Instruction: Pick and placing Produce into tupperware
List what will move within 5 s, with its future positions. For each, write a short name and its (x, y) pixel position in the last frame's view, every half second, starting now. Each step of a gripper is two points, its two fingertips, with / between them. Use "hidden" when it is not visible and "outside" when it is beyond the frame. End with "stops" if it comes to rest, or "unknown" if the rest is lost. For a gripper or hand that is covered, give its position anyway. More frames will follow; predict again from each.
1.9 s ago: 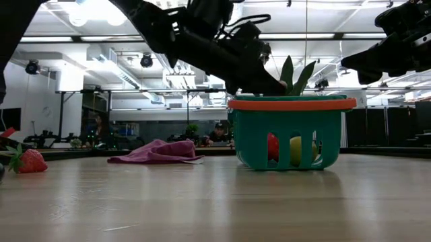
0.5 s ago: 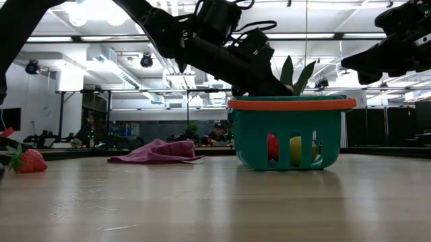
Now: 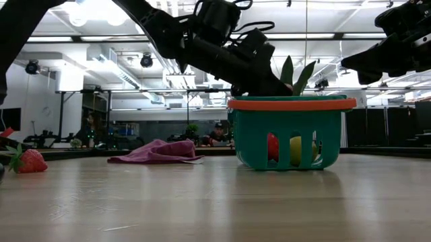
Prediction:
robot's left gripper: (288, 87)/(289, 87) (287, 88)/(290, 86) (286, 88)/(291, 86) (291, 73)/(296, 70) (282, 6)/outside outside outside outside outside outside (152, 4)/outside
robot's right gripper: (341, 64)/(341, 64) (341, 65)/(341, 65) (341, 65)/(341, 65) (341, 65)/(341, 65) (341, 64)/(341, 64) (341, 64)/(341, 64) (340, 53)/(340, 53) (342, 59)/(342, 59) stops

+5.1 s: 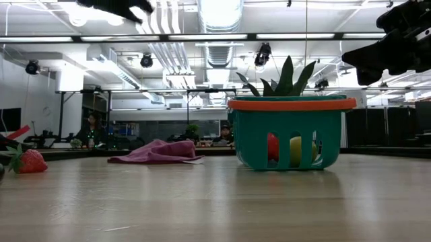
red toy strawberry: (28, 161) (28, 161) (28, 161) (28, 161) (28, 161) (28, 161) (28, 161) (32, 161) (35, 161) (42, 158) (67, 148)
robot's left gripper: (143, 20)/(154, 7) (57, 93)/(72, 86) (27, 114)/(48, 123) (27, 141)/(43, 153) (19, 168)/(29, 181) (31, 169)/(36, 182) (31, 172)/(34, 182) (35, 174)/(35, 179) (42, 173)/(39, 178) (51, 170)/(47, 174) (72, 158)/(68, 161)

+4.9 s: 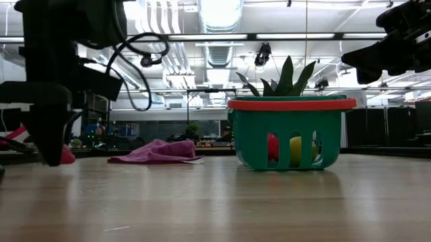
red toy strawberry: (56, 153) (98, 133) (149, 104) (201, 75) (249, 54) (277, 68) (278, 81) (275, 85) (276, 84) (277, 83) hidden
robot's left gripper: (65, 162)/(61, 165) (109, 139)/(106, 141) (166, 107)/(166, 106) (218, 73)/(221, 71) (255, 50)/(259, 46) (282, 64)/(286, 61) (281, 76)/(285, 73) (278, 83)/(282, 79) (279, 82)/(282, 78) (280, 79)/(285, 74) (281, 78)/(287, 71)

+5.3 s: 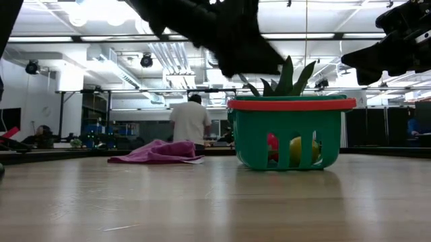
robot's left gripper: (282, 64)/(287, 56) outside outside (197, 28)/outside (98, 63)/(131, 25) outside/(52, 131) outside/(45, 162) outside/(21, 197) outside outside (64, 179)/(70, 180)

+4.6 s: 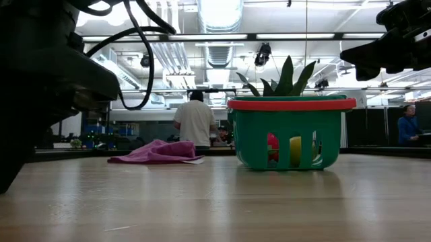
dark green toy vegetable: hidden hidden (203, 63) (241, 48) (257, 69) (267, 107) (272, 157) stops
robot's left gripper: outside (89, 168)/(95, 170) (180, 104)/(186, 102) (250, 47)/(256, 42) (265, 70)/(272, 67) (272, 80)/(281, 75) (269, 81)/(279, 75) (273, 10)/outside outside outside outside

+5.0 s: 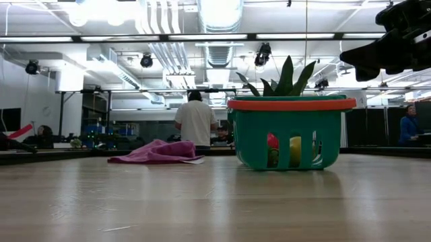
dark green toy vegetable: (272, 157) (272, 157) (272, 157) (272, 157) (272, 157) (272, 157) (272, 157) (272, 157) (272, 157) hidden (281, 157)
peach-colored toy produce: hidden hidden hidden hidden hidden hidden (110, 67) (160, 75) (244, 89) (291, 131) (303, 144)
robot's left gripper: outside outside outside outside outside outside outside (207, 46)/(222, 38) (257, 93)/(269, 89) (266, 99)/(283, 91) outside

